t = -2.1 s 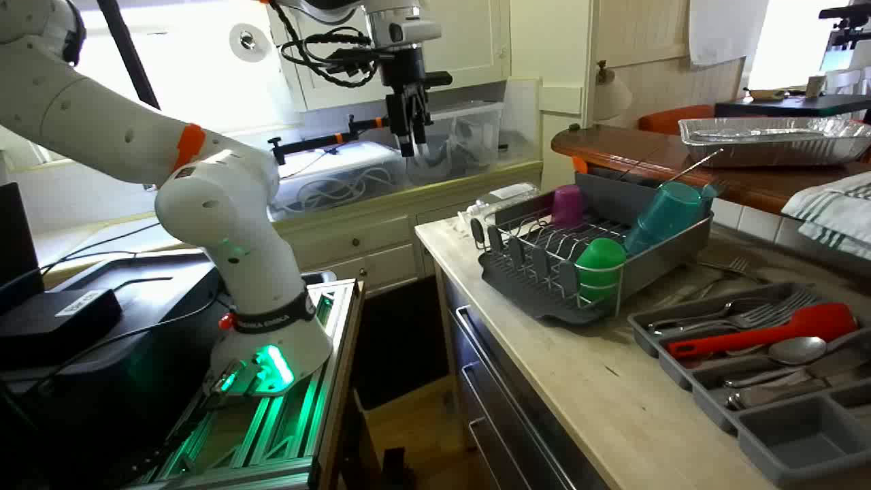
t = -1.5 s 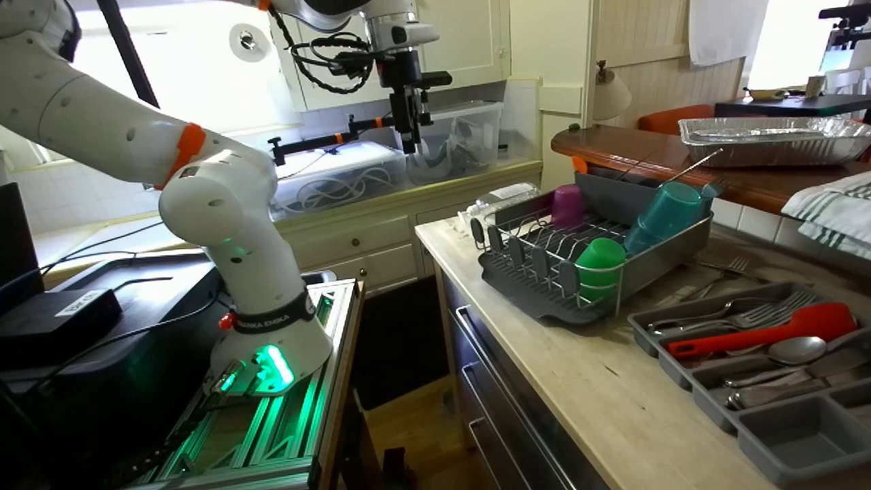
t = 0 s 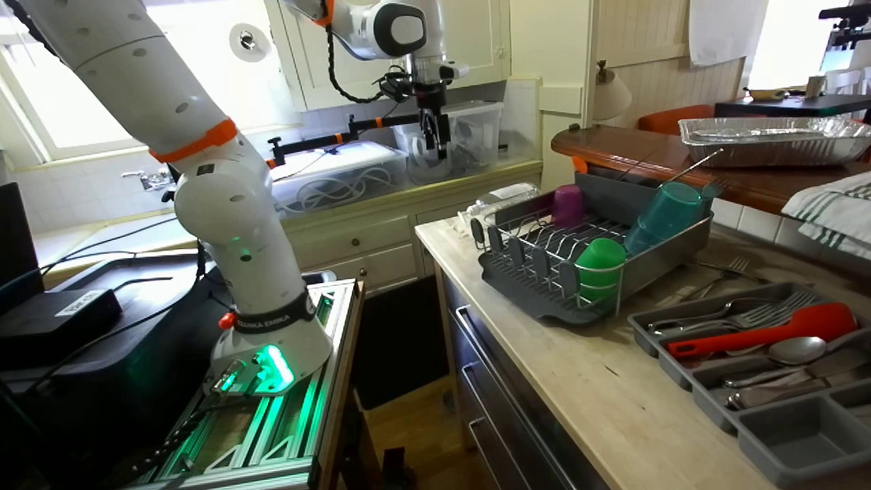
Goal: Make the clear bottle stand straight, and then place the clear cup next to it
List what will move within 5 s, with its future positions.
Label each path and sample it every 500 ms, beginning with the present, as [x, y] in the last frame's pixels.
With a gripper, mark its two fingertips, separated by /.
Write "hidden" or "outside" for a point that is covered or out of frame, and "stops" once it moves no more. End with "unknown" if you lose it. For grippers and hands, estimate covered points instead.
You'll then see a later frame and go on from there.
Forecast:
clear pump bottle: [499, 204] [499, 204] [499, 204] [499, 204] [499, 204] [499, 204] [499, 204] [499, 204] [499, 204] [493, 200] [479, 195]
gripper: [443, 159]/[431, 151] [441, 183]/[425, 174] [444, 192]/[429, 184] [450, 195]/[441, 187] [456, 198]/[446, 189] [466, 206]/[454, 198] [473, 211]/[460, 204] [480, 214]/[469, 206] [478, 214]/[474, 211] [477, 210]/[472, 207] [455, 173]/[449, 173]

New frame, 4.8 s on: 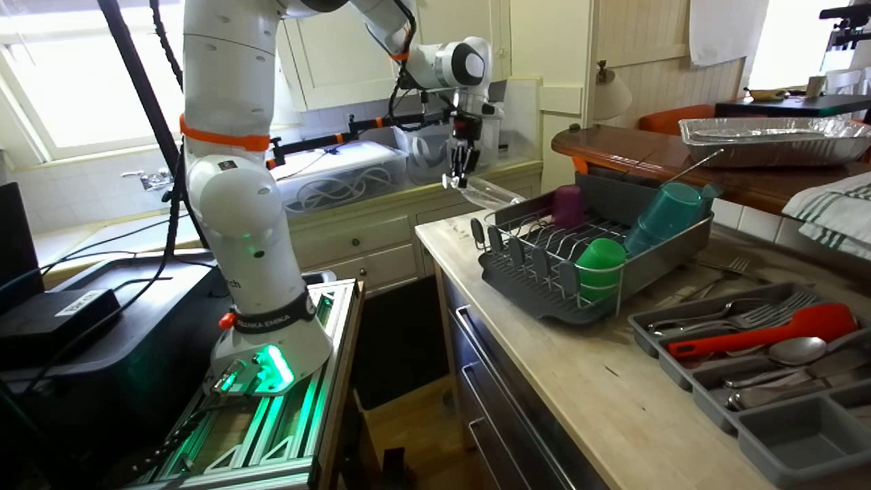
clear pump bottle: [486, 195] [469, 195] [459, 200] [457, 199] [460, 197] [466, 196] stops
gripper: [463, 188]/[458, 187] [451, 167]/[444, 167] [445, 170]/[438, 169] [448, 167]/[440, 166] [454, 165]/[443, 164] [468, 162]/[448, 160] [479, 141]/[463, 137] [501, 134]/[491, 126] [508, 153]/[507, 141] [508, 160]/[513, 146] [539, 175]/[542, 162]

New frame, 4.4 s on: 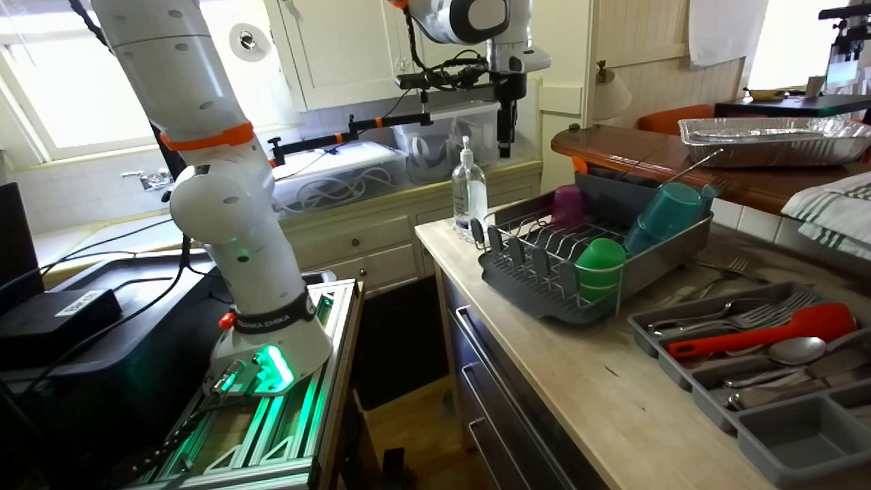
translucent pink cup: [568, 207] [568, 207] [568, 207] [568, 207] [568, 207] [568, 207] [568, 207] [568, 207] [569, 208] [570, 176] [562, 149]
gripper: [506, 158]/[509, 144] [531, 173]/[535, 160] [557, 177]/[555, 167] [560, 178]/[557, 169] [571, 183]/[556, 174] [571, 193]/[555, 184] [577, 197]/[564, 186] [577, 200]/[568, 188] [576, 204]/[571, 195] [578, 182]/[577, 174] [569, 137]/[567, 128]

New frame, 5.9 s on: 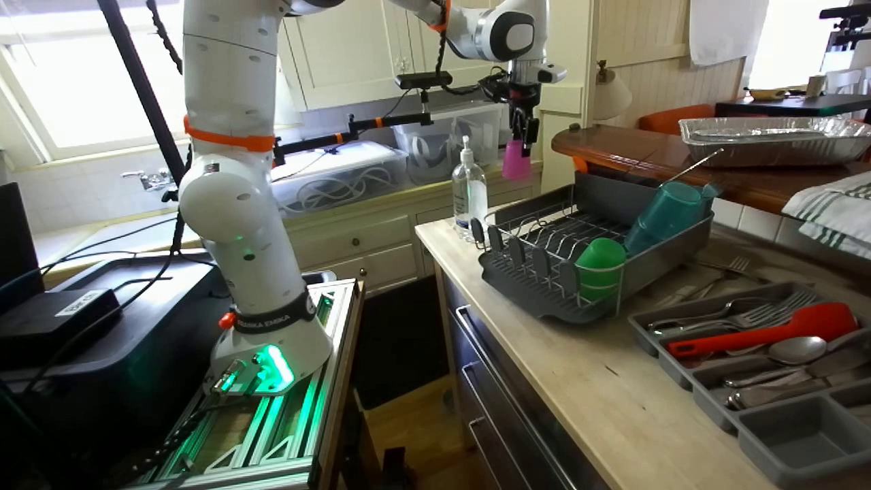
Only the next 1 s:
translucent pink cup: [517, 161] [516, 179] [521, 193]
gripper: [526, 157]/[517, 149] [524, 174]/[515, 168] [528, 188]/[522, 182]

